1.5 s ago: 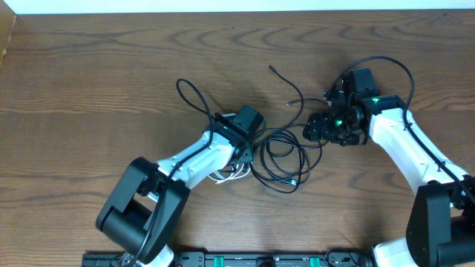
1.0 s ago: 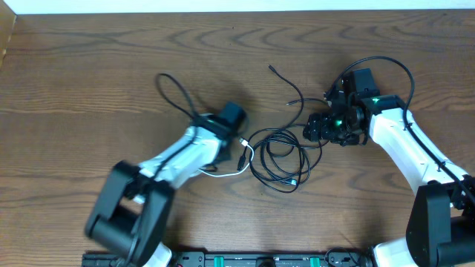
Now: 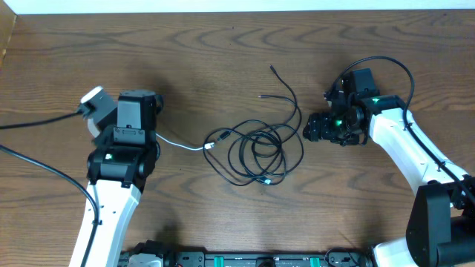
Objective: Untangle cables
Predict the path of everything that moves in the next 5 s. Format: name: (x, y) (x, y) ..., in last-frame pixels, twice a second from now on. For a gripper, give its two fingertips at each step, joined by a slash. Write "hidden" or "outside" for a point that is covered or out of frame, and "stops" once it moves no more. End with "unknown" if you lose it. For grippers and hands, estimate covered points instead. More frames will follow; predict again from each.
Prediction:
white cable: (165, 138) (165, 145) (165, 152) (164, 156) (163, 158) (168, 155) (183, 147) (203, 148) (210, 149) (213, 150) (218, 150)
long black cable: (259, 145) (259, 145) (259, 145) (259, 145) (259, 145) (268, 138) (291, 119) (307, 112) stops
short black cable: (257, 141) (257, 141) (257, 141) (257, 141) (257, 141) (266, 133) (287, 114) (302, 108) (306, 108) stops
robot's left gripper: (113, 122)/(115, 121) (169, 142)/(171, 142) (137, 147)/(139, 147) (133, 149)/(135, 148) (138, 152)/(140, 151) (147, 151)/(148, 150) (166, 133)/(167, 133) (197, 130)/(203, 130) (190, 130)/(223, 135) (199, 135)/(231, 146) (213, 147)/(237, 160)
robot's right gripper: (304, 133)/(328, 137) (294, 137)/(317, 137) (237, 172)/(251, 150) (234, 188)/(242, 166) (232, 194)/(235, 176) (235, 179)/(235, 179) (275, 142)/(275, 142) (286, 138)/(291, 135) (278, 140)/(298, 131) (289, 135)/(318, 128) (303, 118)/(336, 113)

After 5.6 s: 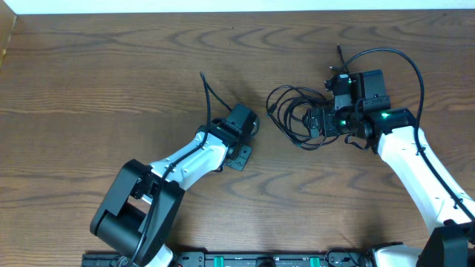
white cable: (220, 150) (234, 152) (240, 152) (241, 151) (240, 151) (243, 151) (257, 166) (284, 170) (329, 163) (360, 156) (361, 156)
robot's left gripper: (231, 156)/(232, 156) (248, 151)/(249, 151) (237, 147)/(264, 160) (178, 118)/(213, 118) (152, 126)/(188, 119) stops
robot's right gripper: (304, 120)/(336, 115) (303, 120)/(335, 116) (296, 122)/(326, 118) (264, 143)/(293, 139) (247, 144)/(274, 140) (258, 156)/(267, 154) (270, 160)/(270, 160) (300, 168)/(300, 168) (348, 160)/(348, 160) (417, 142)/(417, 142) (406, 139)/(416, 147)

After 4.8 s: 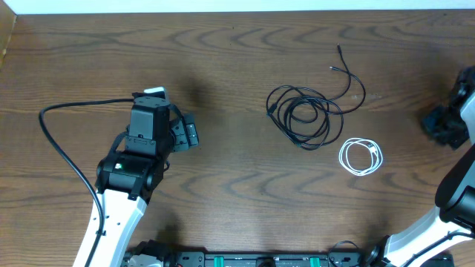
white cable: (361, 156) (361, 156) (362, 150) (365, 134) (381, 121) (438, 121) (470, 121) hidden hidden hidden hidden
robot's right gripper: (430, 138)/(435, 142) (370, 131)/(397, 145) (363, 154)/(387, 165) (380, 150)/(380, 150) (398, 125)/(398, 125) (472, 124)/(472, 124) outside outside (467, 54)/outside (418, 29)/(465, 39) (384, 37)/(430, 42)

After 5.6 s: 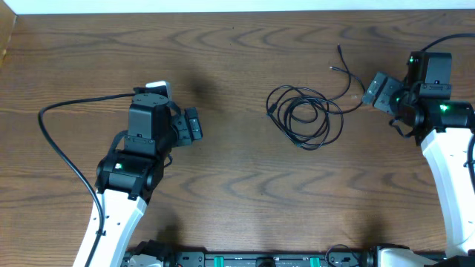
long black cable: (310, 111) (310, 111) (310, 111) (310, 111) (310, 111) (310, 111) (296, 117) (274, 126) stops
short black cable: (308, 108) (308, 108) (308, 108) (308, 108) (308, 108) (308, 108) (295, 114) (276, 122) stops
robot's left gripper: (158, 120)/(193, 113) (167, 121)/(202, 113) (202, 126)/(236, 123) (254, 113)/(285, 122) (279, 101)/(303, 117) (281, 110)/(297, 121) (269, 118)/(271, 119) (237, 142)/(238, 143) (238, 117)/(258, 120) (229, 104)/(259, 121) (239, 109)/(260, 131)

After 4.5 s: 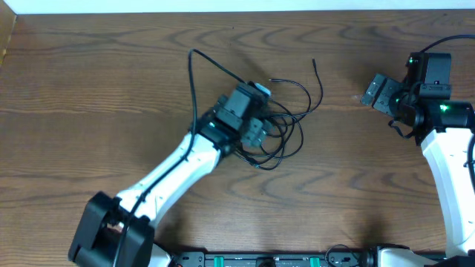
long black cable: (270, 128) (271, 128) (271, 127) (267, 124) (257, 117) (262, 115) (261, 111) (260, 107) (261, 107) (269, 112) (269, 118)
short black cable: (272, 124) (274, 124) (274, 123) (271, 120) (260, 112) (263, 110) (262, 106) (261, 102) (262, 104) (274, 117) (284, 128)
robot's left gripper: (229, 104)/(259, 121) (239, 109)/(260, 131) (245, 113)/(253, 121) (246, 114)/(247, 115) (238, 107)/(239, 108) (251, 102)/(252, 102) (252, 90)/(254, 91) (251, 91)/(252, 91) (255, 92)/(256, 92) (181, 86)/(183, 86) (147, 93)/(148, 92)
robot's right gripper: (367, 88)/(404, 105) (367, 88)/(404, 105) (367, 88)/(404, 105) (367, 88)/(404, 105) (354, 88)/(386, 105) (337, 97)/(366, 115) (293, 123)/(313, 129) (276, 127)/(296, 131) (264, 133)/(283, 135) (311, 133)/(323, 137) (333, 129)/(338, 132)

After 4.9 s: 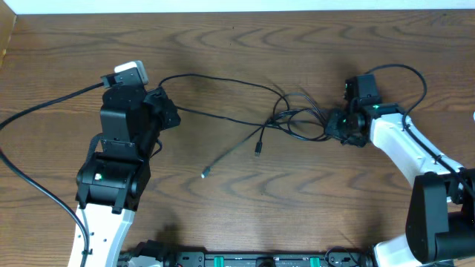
long black cable: (266, 114) (284, 133) (284, 133) (284, 133) (284, 133) (284, 133) (284, 133) (284, 133) (284, 134) (286, 133) (288, 131)
short black cable: (287, 123) (272, 147) (272, 147) (272, 147) (272, 147) (272, 147) (268, 146) (255, 141) (253, 136) (245, 123) (234, 106)
robot's left gripper: (157, 92)/(158, 91) (124, 98)/(125, 97) (180, 124)/(206, 110) (204, 156)/(228, 135) (227, 113)/(262, 117) (245, 106)/(273, 117) (258, 119)/(263, 122) (259, 114)/(260, 115) (255, 106)/(256, 106) (248, 101)/(250, 101) (207, 85)/(208, 85)
robot's right gripper: (328, 129)/(335, 132) (376, 112)/(380, 115) (345, 110)/(364, 118) (339, 111)/(361, 119) (337, 113)/(360, 122) (336, 113)/(360, 122) (336, 113)/(360, 123) (323, 118)/(346, 124) (313, 129)/(337, 136) (307, 123)/(331, 131) (307, 121)/(332, 129)

